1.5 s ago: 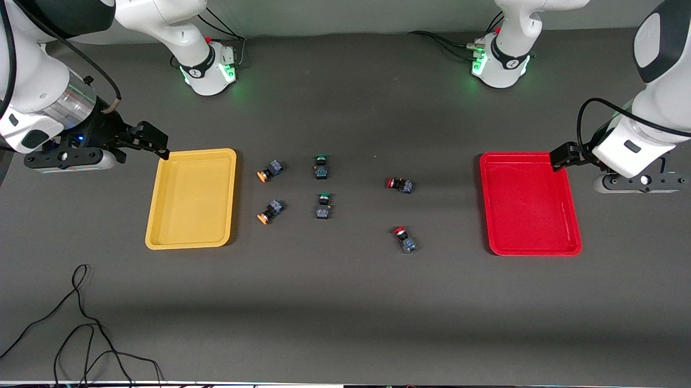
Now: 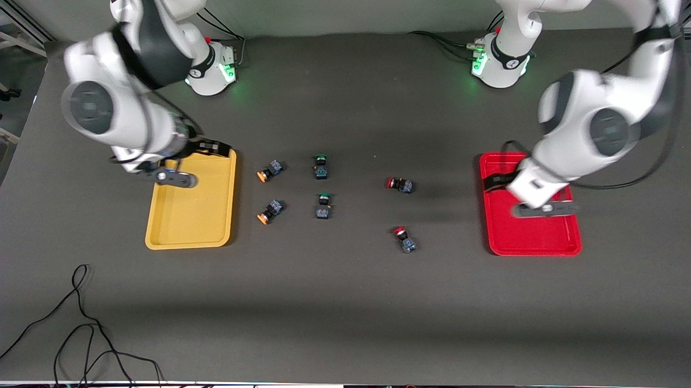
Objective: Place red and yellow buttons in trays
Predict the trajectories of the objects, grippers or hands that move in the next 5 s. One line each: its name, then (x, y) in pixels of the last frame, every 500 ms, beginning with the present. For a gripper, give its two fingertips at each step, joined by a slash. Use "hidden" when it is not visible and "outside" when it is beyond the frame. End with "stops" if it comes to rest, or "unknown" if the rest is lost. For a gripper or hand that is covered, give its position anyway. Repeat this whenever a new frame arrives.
yellow-capped button: (270, 170) (270, 170) (270, 170) (270, 170) (270, 170) (264, 170) (223, 171) (205, 171) (203, 175) (202, 178) hidden
red-capped button: (399, 185) (399, 185) (399, 185) (399, 185) (395, 184) (395, 184) (395, 185) (397, 187) (439, 190) (531, 194) (533, 195)
robot's left gripper: (491, 190)/(526, 187) (436, 198)/(464, 185) (406, 205)/(427, 187) (401, 204)/(418, 190) (405, 197)/(407, 196) (428, 197)/(433, 193) (392, 198)/(412, 182) (393, 194)/(405, 184) (404, 194)/(416, 186) (531, 201)/(548, 196) (532, 202)/(547, 198)
robot's right gripper: (191, 148)/(225, 154) (242, 148)/(267, 162) (257, 156)/(277, 173) (260, 161)/(280, 178) (267, 166)/(276, 175) (262, 163)/(271, 172) (215, 167)/(226, 175) (199, 167)/(210, 174) (190, 167)/(203, 176) (188, 168)/(212, 183) (232, 177)/(255, 194)

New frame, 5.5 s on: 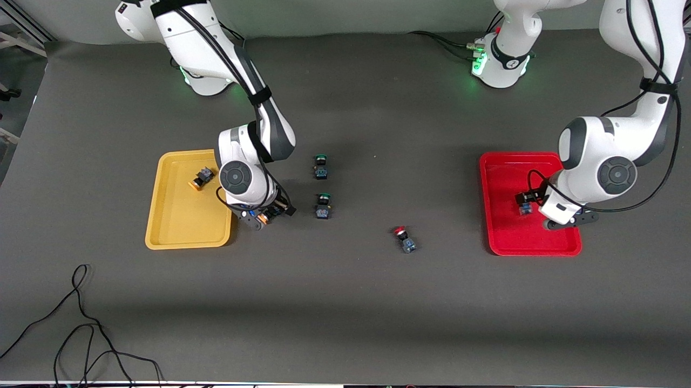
yellow-capped button: (271, 211) (271, 211) (268, 211) (235, 203) (214, 205) (203, 210) stops
red-capped button: (525, 204) hidden hidden (539, 207) (539, 207) (539, 207) hidden hidden (539, 207) stops
red-capped button: (405, 239) (405, 239) (405, 239) (405, 239) (404, 240) (411, 237) (459, 215) (503, 193) (504, 177) stops
robot's left gripper: (522, 199)/(546, 193) (514, 210)/(550, 205) (455, 245)/(486, 234) (416, 260)/(439, 242) (400, 258)/(421, 242) (407, 253)/(415, 248) (473, 252)/(483, 248) (502, 208)/(513, 206) (502, 190)/(512, 189) (500, 196)/(524, 194) (544, 210)/(584, 206)
robot's right gripper: (268, 191)/(289, 208) (264, 198)/(282, 214) (267, 204)/(276, 211) (236, 194)/(246, 202) (203, 200)/(213, 205) (200, 205)/(210, 211) (194, 208)/(205, 213) (189, 205)/(212, 216) (150, 197)/(178, 203) (105, 158)/(138, 159) (105, 142)/(143, 139)

